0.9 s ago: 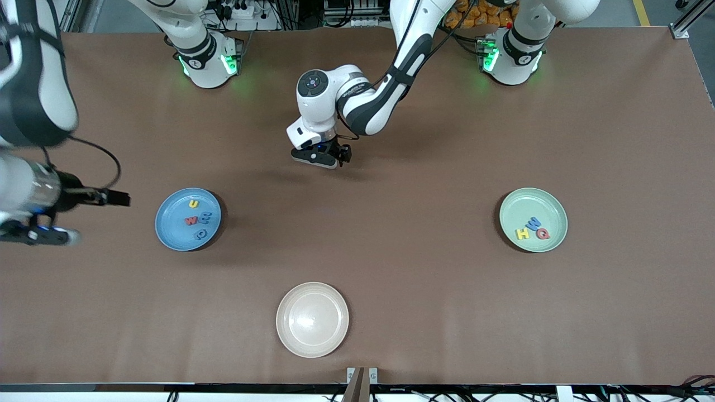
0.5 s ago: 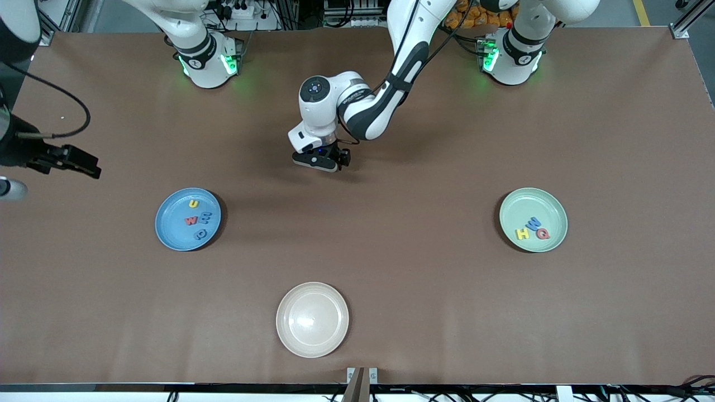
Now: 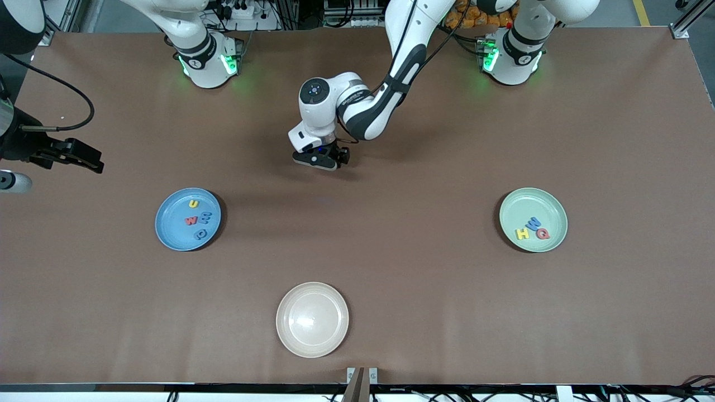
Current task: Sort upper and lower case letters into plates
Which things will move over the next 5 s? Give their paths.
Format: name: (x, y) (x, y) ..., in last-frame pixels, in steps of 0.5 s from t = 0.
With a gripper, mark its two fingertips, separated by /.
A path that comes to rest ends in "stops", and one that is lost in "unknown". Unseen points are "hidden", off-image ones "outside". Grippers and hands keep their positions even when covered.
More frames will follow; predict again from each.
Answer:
robot's left gripper: (315, 159)/(338, 165) (314, 158)/(336, 163) (315, 158)/(335, 163) (321, 160)/(332, 163) (343, 191)/(356, 192) (427, 214)/(442, 215) (511, 217)/(525, 217) (526, 212)/(543, 210) (535, 220)/(571, 217) (571, 185)/(614, 183) (600, 155)/(646, 152)
robot's right gripper: (55, 165)/(101, 169) (55, 165)/(101, 169) (57, 161)/(103, 165) (58, 152)/(104, 156) stops

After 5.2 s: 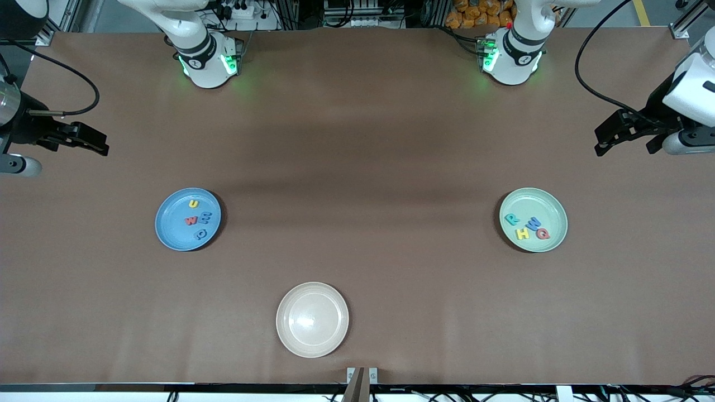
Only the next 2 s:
robot's left gripper: (599, 153)/(646, 150) (611, 154)/(658, 150) (616, 158)/(664, 153) (617, 157)/(665, 152) (610, 149)/(658, 144)

